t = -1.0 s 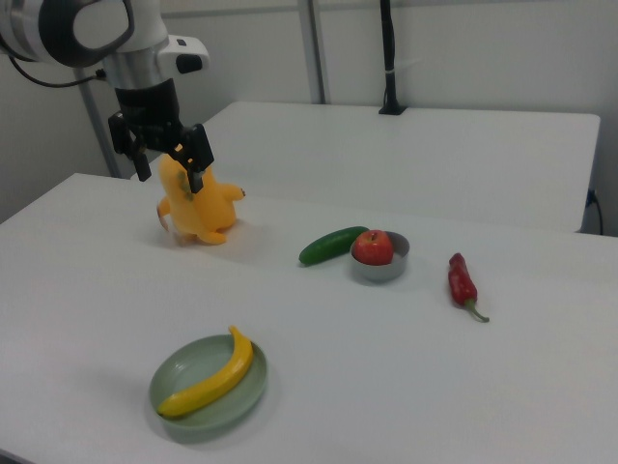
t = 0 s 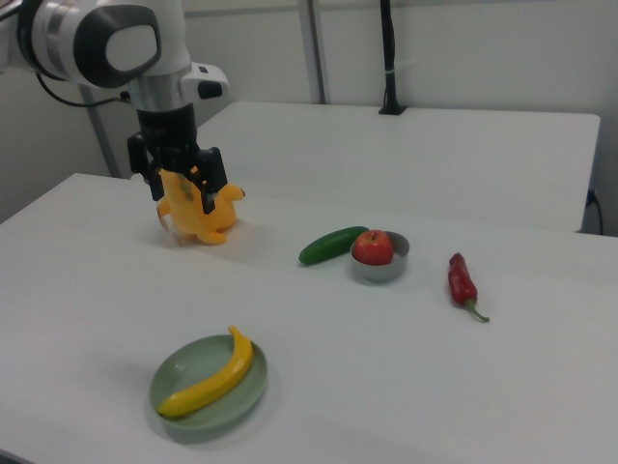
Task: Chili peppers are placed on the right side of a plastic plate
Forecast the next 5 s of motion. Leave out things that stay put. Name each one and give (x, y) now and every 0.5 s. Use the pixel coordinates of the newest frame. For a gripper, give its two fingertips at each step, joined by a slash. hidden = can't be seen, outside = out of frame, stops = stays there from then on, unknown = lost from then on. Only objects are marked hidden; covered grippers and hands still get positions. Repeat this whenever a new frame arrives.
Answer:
red chili pepper: (463, 285) (463, 285) (463, 285) (463, 285) (463, 285) (463, 285) (463, 285) (462, 285) (457, 274) (445, 248) (433, 222)
gripper: (209, 211)/(163, 200) (272, 210)/(226, 205) (375, 182)/(329, 182) (445, 231)/(401, 230) (468, 264)/(425, 261) (482, 279)/(439, 275) (484, 283)/(447, 280) (480, 289)/(448, 286) (473, 288)/(454, 286) (470, 254)/(450, 253) (443, 228)/(422, 227)

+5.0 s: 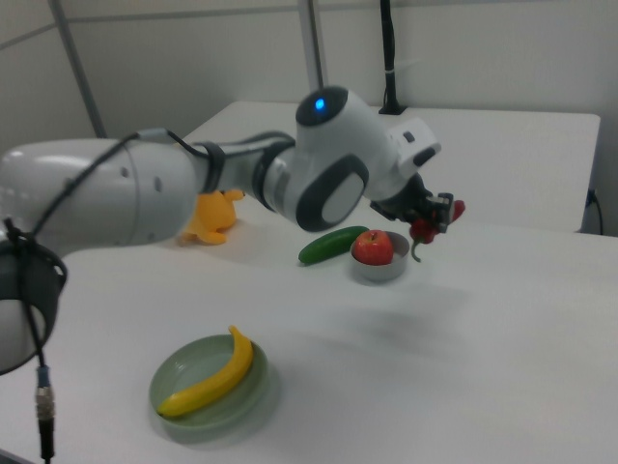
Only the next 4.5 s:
red chili pepper: (434, 221) (367, 257) (319, 297) (304, 344) (288, 390) (283, 409) (284, 413) stops
gripper: (443, 228)/(422, 227) (374, 252)/(352, 248) (319, 315)/(296, 311) (292, 374)/(267, 369) (298, 402)/(274, 399) (301, 423)/(273, 421) (313, 412)/(258, 407) (308, 284)/(255, 275) (239, 188)/(193, 178) (182, 173)/(138, 165)

